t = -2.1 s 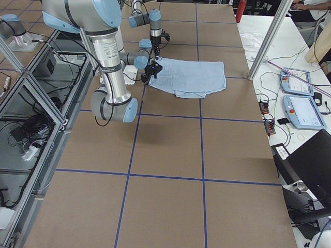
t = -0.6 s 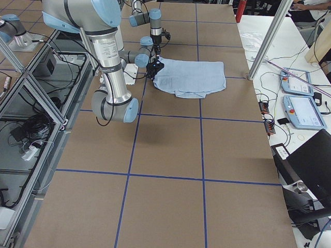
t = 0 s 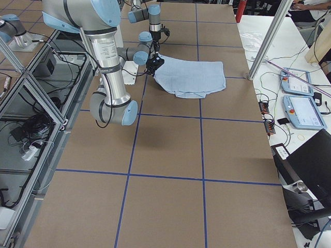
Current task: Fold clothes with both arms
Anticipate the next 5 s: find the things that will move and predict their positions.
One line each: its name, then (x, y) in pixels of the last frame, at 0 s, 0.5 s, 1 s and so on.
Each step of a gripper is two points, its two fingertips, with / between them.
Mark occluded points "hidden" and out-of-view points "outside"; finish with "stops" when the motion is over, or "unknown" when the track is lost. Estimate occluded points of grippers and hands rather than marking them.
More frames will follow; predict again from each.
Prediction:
light blue shirt: (189, 77) (181, 76) (176, 76) (175, 77) (176, 77) (178, 78) (180, 78) stops
robot's left gripper: (156, 56)/(156, 56) (152, 51)/(152, 51) (145, 45)/(145, 45) (145, 46)/(145, 46) (159, 47)/(159, 47) (175, 50)/(175, 50) (185, 52)/(185, 52) (188, 54)/(188, 54) (190, 56)/(190, 56) (193, 57)/(193, 57) (194, 58)/(194, 58)
robot's right gripper: (154, 76)/(153, 76) (150, 69)/(150, 69) (141, 59)/(141, 59) (146, 61)/(146, 61) (160, 64)/(159, 64) (173, 68)/(173, 68) (184, 68)/(184, 69) (192, 73)/(192, 73) (195, 72)/(195, 73) stops

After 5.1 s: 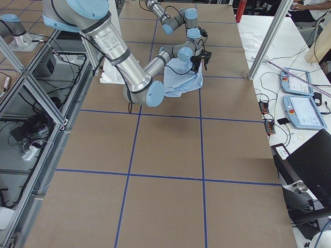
robot's left gripper: (194, 58)/(194, 58) (193, 56)/(195, 58) (194, 52)/(199, 56) (199, 40)/(202, 45) (201, 21)/(200, 26) (198, 5)/(195, 10) (193, 3)/(190, 8) (192, 3)/(190, 8) (192, 0)/(191, 5) outside outside/(186, 1)
robot's right gripper: (197, 73)/(197, 74) (198, 71)/(196, 75) (200, 66)/(196, 75) (207, 72)/(204, 82) (213, 96)/(215, 107) (207, 127)/(213, 142) (197, 144)/(203, 160) (193, 150)/(197, 167) (192, 151)/(195, 168) (190, 153)/(193, 170) (187, 155)/(189, 173)

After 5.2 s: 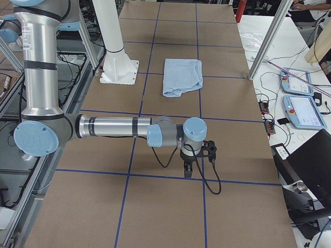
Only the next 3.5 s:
robot's right gripper: (186, 156)/(187, 173) (184, 160)/(184, 178) (181, 158)/(178, 177) (180, 155)/(177, 174) stops

